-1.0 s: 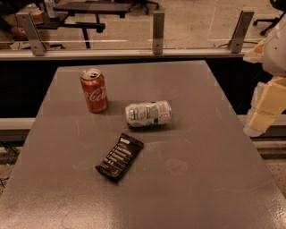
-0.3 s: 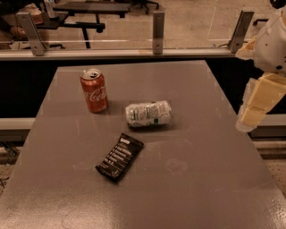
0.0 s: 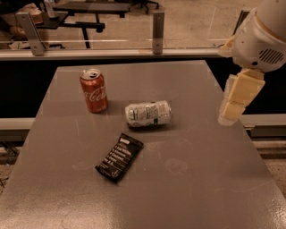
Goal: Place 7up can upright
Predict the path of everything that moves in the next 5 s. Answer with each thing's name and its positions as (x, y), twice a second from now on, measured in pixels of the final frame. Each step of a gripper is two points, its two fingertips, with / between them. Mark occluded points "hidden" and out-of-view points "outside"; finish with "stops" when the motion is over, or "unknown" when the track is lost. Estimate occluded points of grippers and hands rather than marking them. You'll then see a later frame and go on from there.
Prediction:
silver and green 7up can: (148, 114) (148, 114) (148, 114) (148, 114) (148, 114) (148, 114) (148, 114) (150, 109) (158, 96) (161, 85) (160, 80)
robot gripper with yellow fingers: (225, 123)/(224, 102) (196, 123)/(195, 101) (174, 127)/(172, 103) (160, 130)/(159, 105) (151, 130)/(151, 106) (145, 130)/(146, 106) (139, 130)/(141, 106) (141, 123)/(142, 104) (147, 107)/(146, 92) (150, 92)/(147, 79) (150, 83)/(147, 71)

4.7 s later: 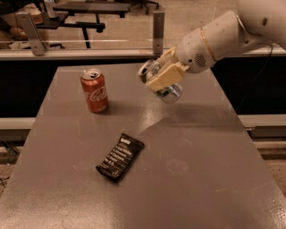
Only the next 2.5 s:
silver and green 7up can: (160, 81) (160, 79) (159, 83) (158, 90) (155, 94) (154, 95)
robot gripper with yellow fingers: (150, 87)/(146, 74) (150, 82)/(148, 69) (150, 85)/(149, 71) (149, 91)/(149, 77) (148, 97)/(148, 82) (147, 98)/(147, 83)

